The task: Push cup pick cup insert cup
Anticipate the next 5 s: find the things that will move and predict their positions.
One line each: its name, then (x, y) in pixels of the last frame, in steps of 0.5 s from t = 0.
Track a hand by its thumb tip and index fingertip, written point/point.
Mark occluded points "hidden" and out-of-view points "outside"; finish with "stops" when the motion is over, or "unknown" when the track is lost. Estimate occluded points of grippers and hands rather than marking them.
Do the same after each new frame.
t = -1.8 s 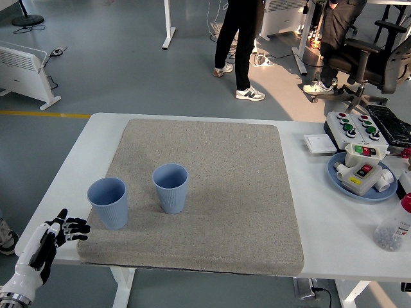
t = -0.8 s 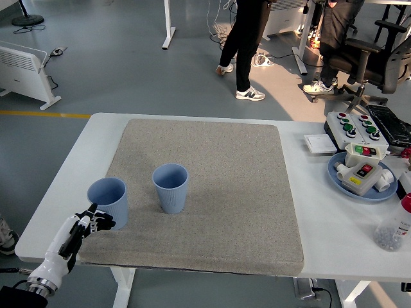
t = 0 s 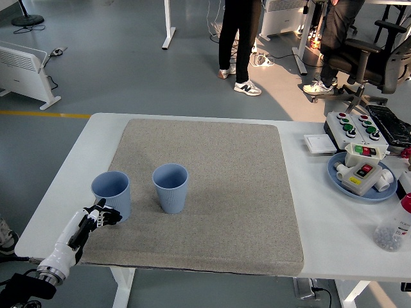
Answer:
blue ribbed cup: (112, 196) (114, 190) (117, 182) (118, 176) (121, 169) (122, 165) stops
white and black robot hand: (103, 200)/(119, 213) (108, 193)/(123, 206) (112, 183)/(125, 197) (113, 175)/(127, 189) (117, 168)/(130, 182) (121, 161)/(133, 175) (119, 160)/(131, 175) (110, 161)/(122, 176) (119, 160)/(127, 163) (161, 165)/(161, 139) (177, 196)/(192, 149)

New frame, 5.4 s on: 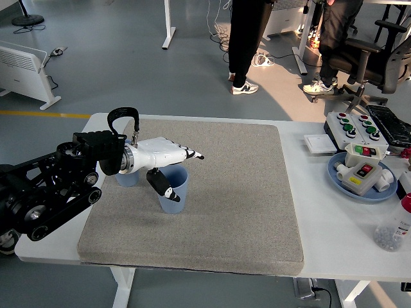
blue ribbed cup: (171, 188) (171, 188) (166, 185) (167, 187) (162, 175) (137, 130) (116, 117) (112, 128) (113, 132) (119, 133) (120, 135)
white and black robot hand: (179, 200)/(204, 158) (170, 196)/(191, 170) (165, 195)/(184, 171) (166, 197)/(185, 173) (160, 185)/(179, 161) (135, 140)/(155, 115) (117, 127)/(133, 102) (113, 137)/(127, 113) (114, 141)/(128, 117) (120, 142)/(134, 119) (123, 144)/(140, 116)

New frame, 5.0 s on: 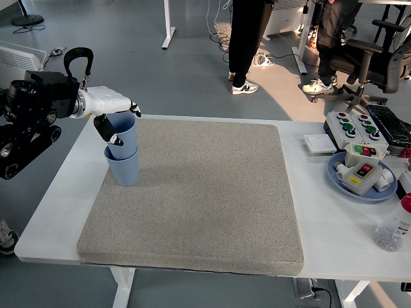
blue ribbed cup: (120, 135) (122, 157) stops
white and black robot hand: (123, 144)/(140, 116) (125, 144)/(139, 103) (138, 114)/(140, 82) (96, 73)/(106, 70) (62, 140)/(84, 142) (63, 167)/(81, 166) (63, 166)/(79, 165) (62, 164)/(78, 162) (59, 160)/(74, 158) stops

